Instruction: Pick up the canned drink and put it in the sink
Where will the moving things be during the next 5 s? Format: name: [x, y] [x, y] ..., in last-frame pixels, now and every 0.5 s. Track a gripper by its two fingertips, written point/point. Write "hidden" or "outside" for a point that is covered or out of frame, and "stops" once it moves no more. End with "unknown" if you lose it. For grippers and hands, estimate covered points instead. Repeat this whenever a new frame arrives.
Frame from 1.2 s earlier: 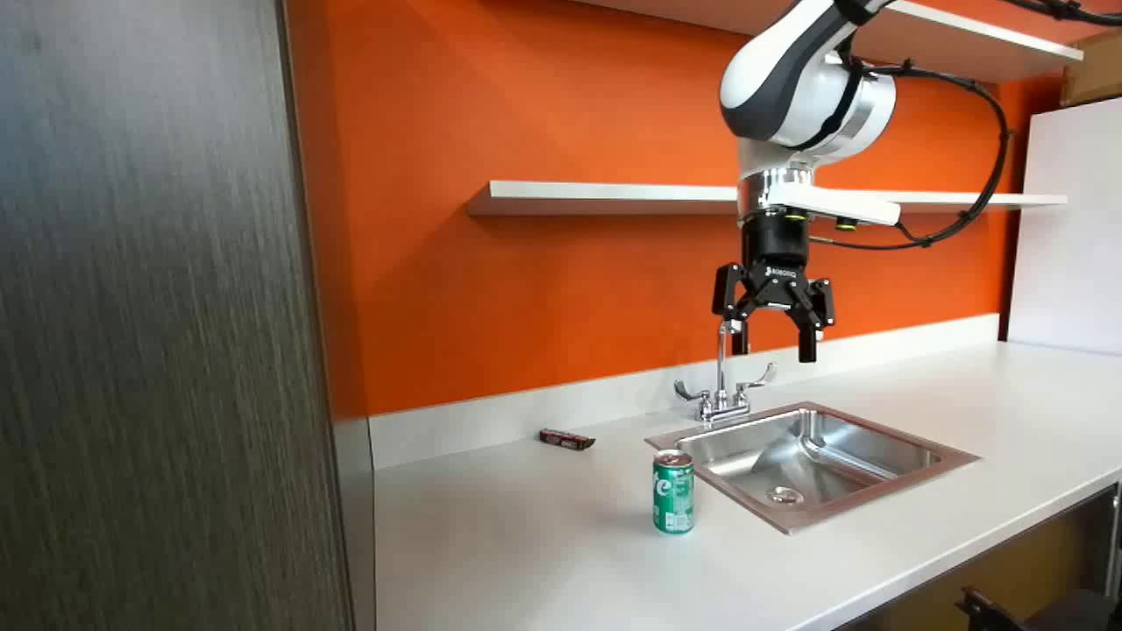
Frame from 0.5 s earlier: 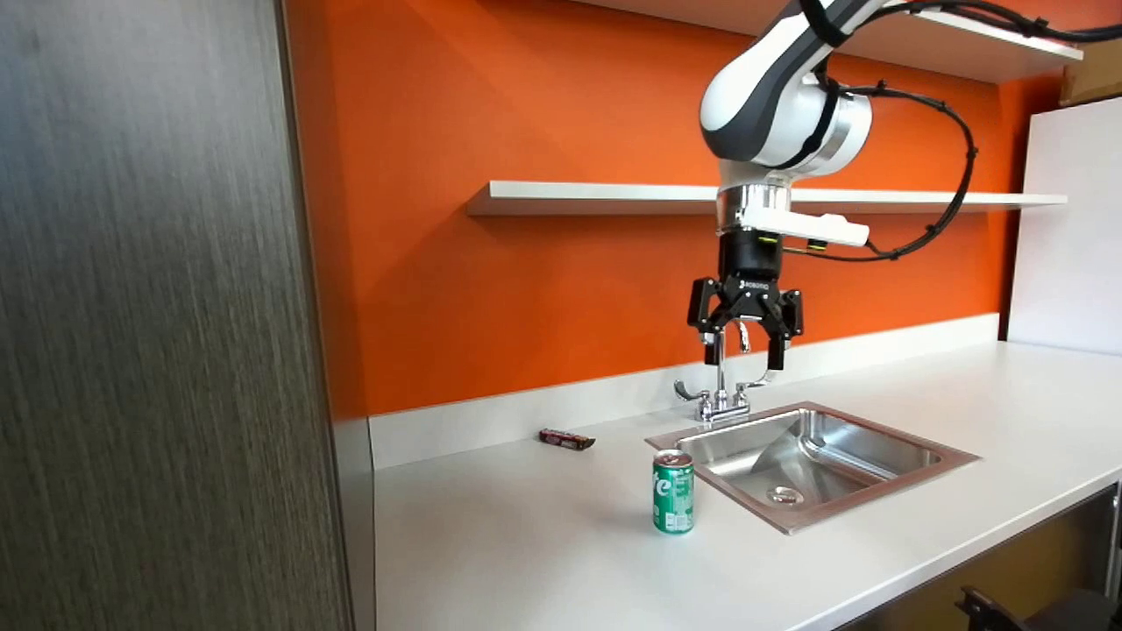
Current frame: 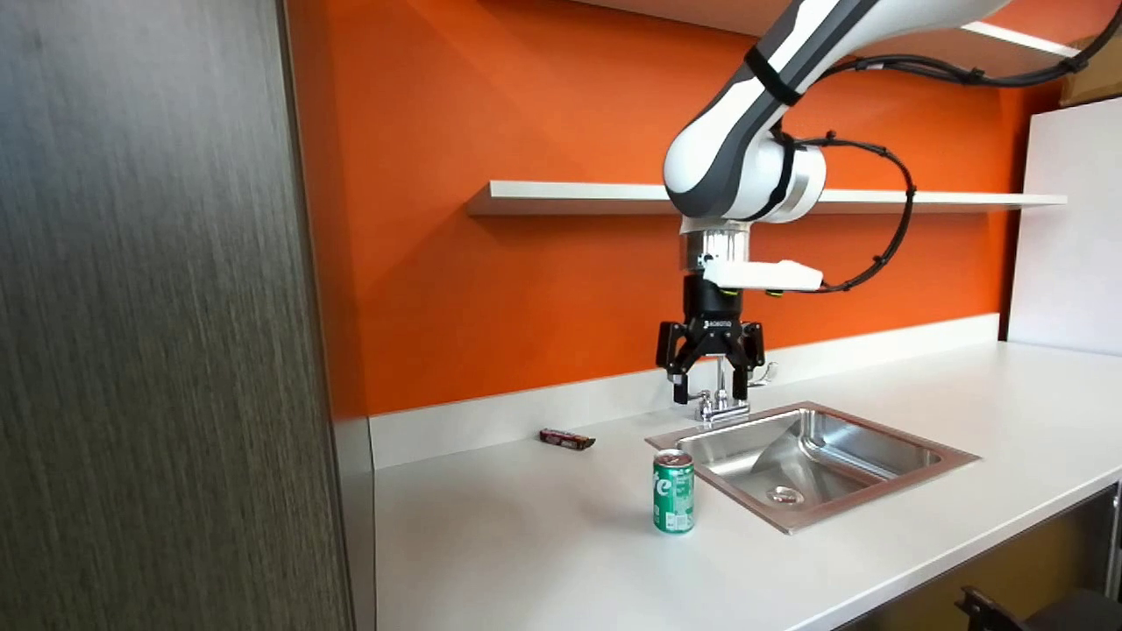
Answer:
green soda can: [673, 493] [673, 493] [673, 493] [673, 493] [673, 493] [673, 493] [673, 493] [668, 493] [669, 472] [679, 442] [710, 422]
gripper: [737, 398]/[685, 403] [728, 430]/[679, 441] [721, 452]/[672, 465] [710, 461]/[661, 474] [702, 468]/[654, 481] [694, 473]/[646, 485] [690, 475]/[643, 487] [682, 480]/[650, 488] [686, 470]/[653, 477] [694, 430]/[661, 435] [726, 410]/[692, 410]

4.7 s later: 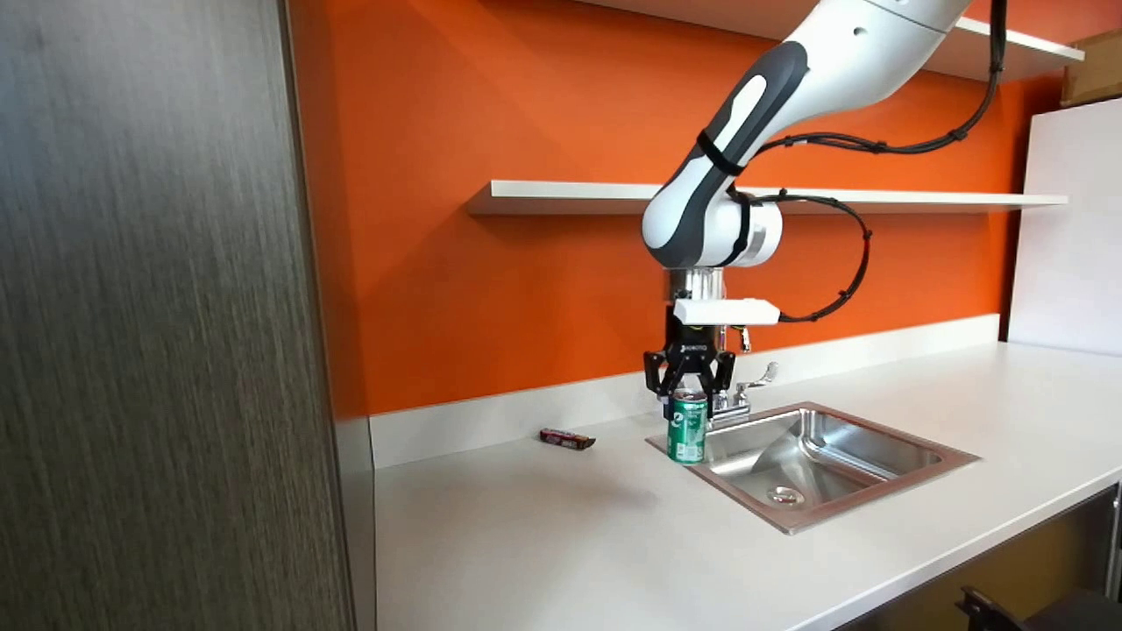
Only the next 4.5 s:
green soda can: [687, 426] [730, 418] [763, 433] [780, 456] [778, 485] [777, 491] stops
gripper: [704, 418]/[671, 421] [748, 410]/[713, 408] [782, 427]/[748, 422] [799, 452]/[764, 447] [798, 483]/[763, 479] [796, 492]/[762, 487] [794, 494]/[760, 490] [801, 490]/[752, 483] [805, 464]/[754, 457] [820, 447]/[768, 448]

